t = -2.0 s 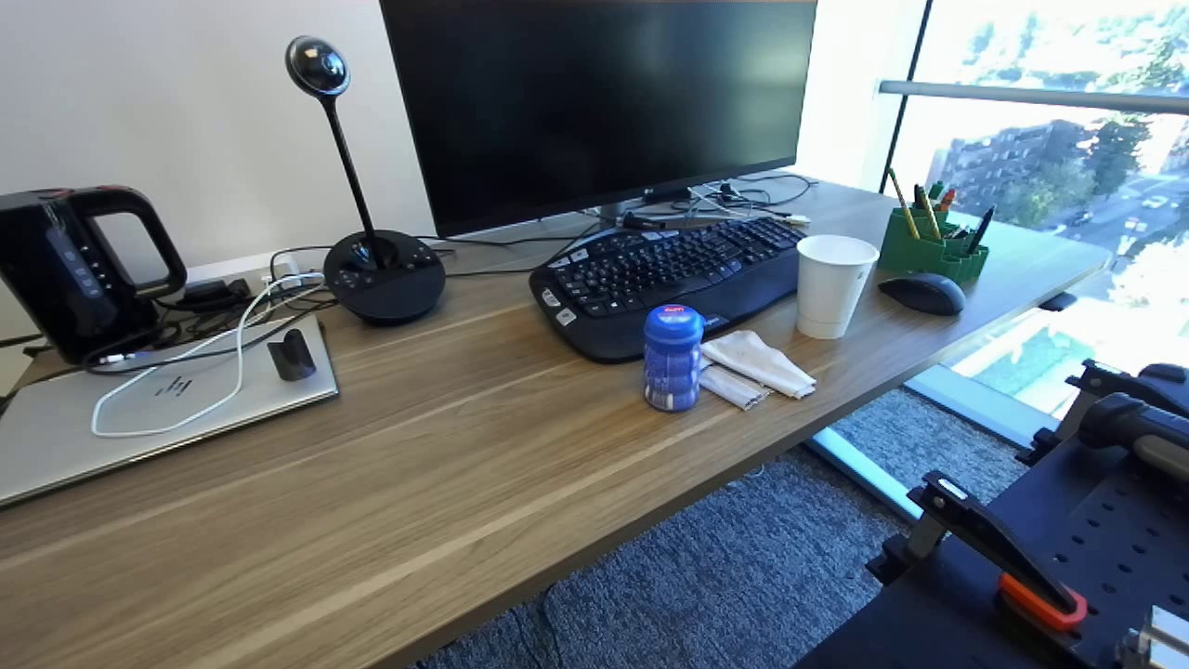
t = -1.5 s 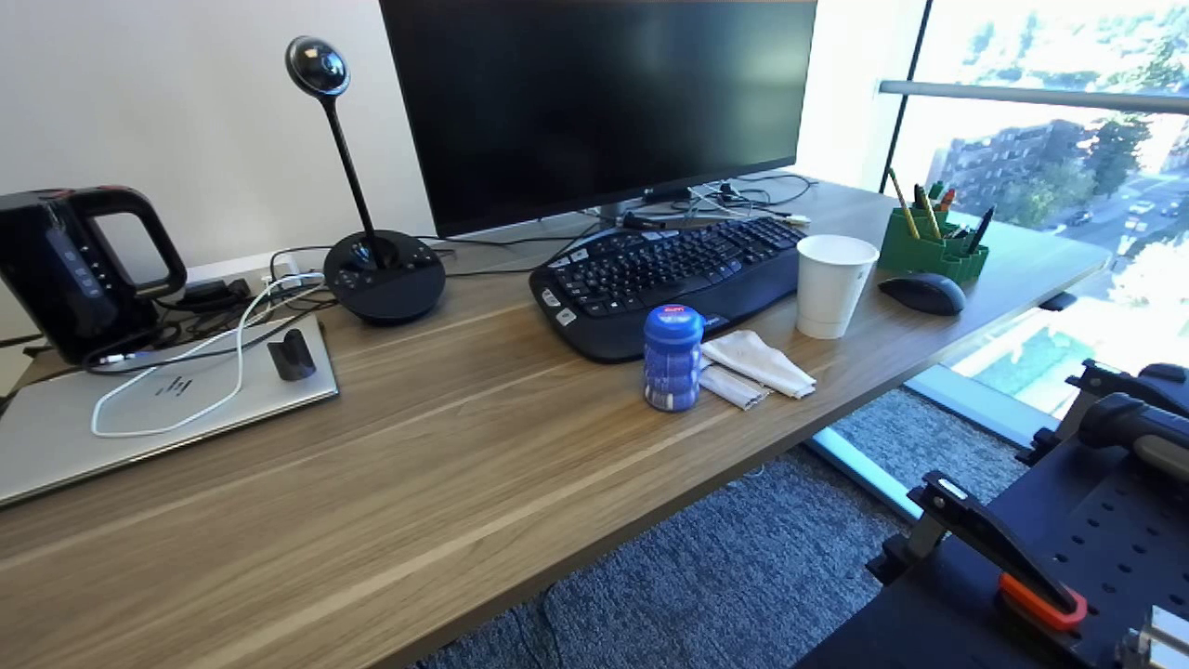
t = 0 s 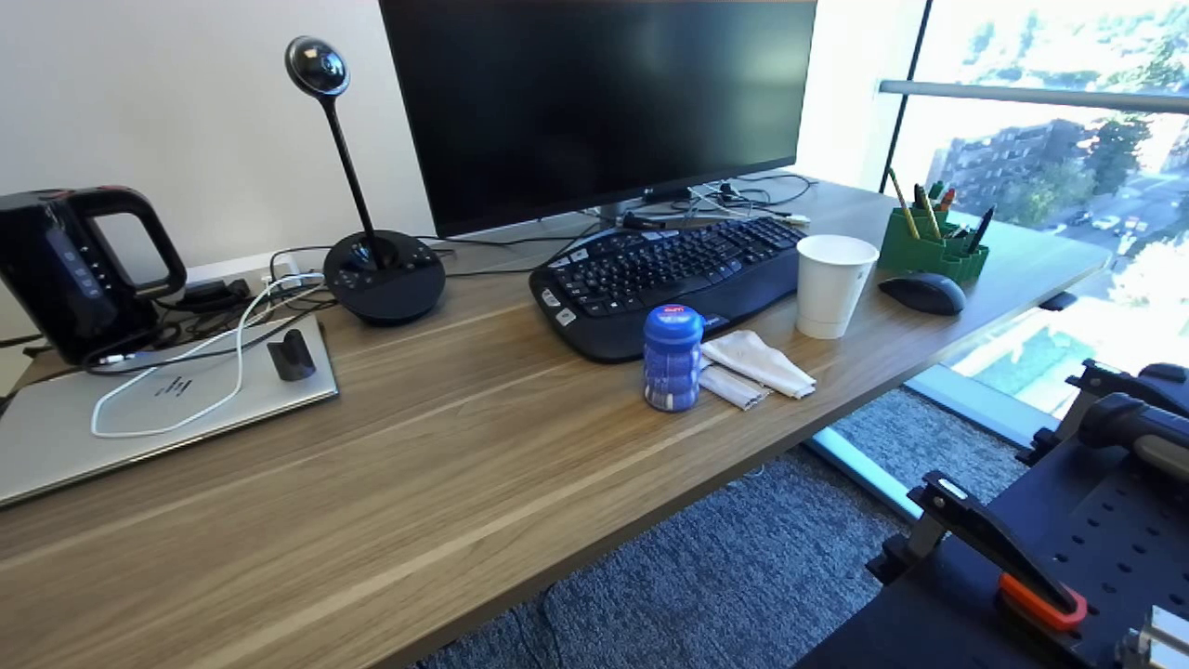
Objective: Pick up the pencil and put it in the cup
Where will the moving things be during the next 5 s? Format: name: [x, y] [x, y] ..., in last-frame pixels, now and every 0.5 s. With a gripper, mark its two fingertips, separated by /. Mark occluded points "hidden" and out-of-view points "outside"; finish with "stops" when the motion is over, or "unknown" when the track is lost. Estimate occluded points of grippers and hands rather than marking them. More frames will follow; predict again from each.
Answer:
gripper: outside outside outside outside/[1117, 34] outside/[1106, 74] outside/[1104, 72] outside/[1105, 78] outside/[1099, 126] [1177, 124]/[1070, 144] [1158, 117]/[1059, 132] [1145, 112]/[1051, 125]

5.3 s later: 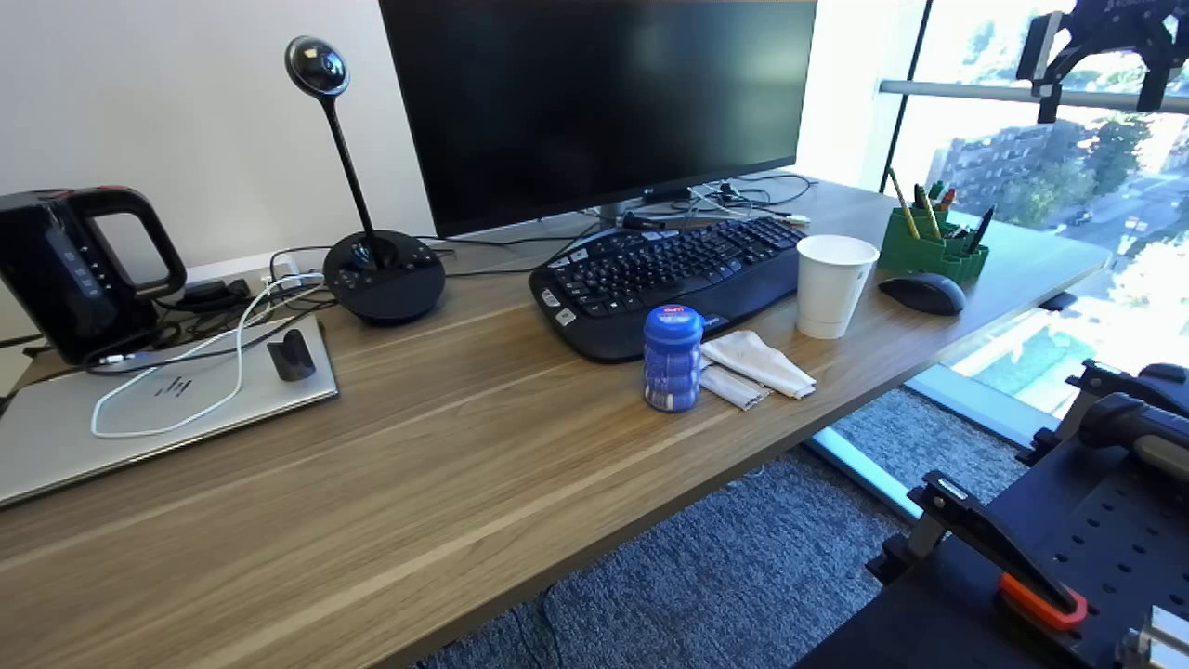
gripper: [1145, 112]/[1051, 125] [1143, 126]/[1046, 140] [1127, 137]/[1030, 150] [1108, 146]/[1016, 156] [1106, 150]/[1017, 162] [1107, 149]/[1026, 162] [1107, 150]/[1027, 162] [1107, 161]/[1025, 175] [1082, 183]/[1000, 197] [1069, 182]/[987, 196] [1068, 181]/[985, 194]

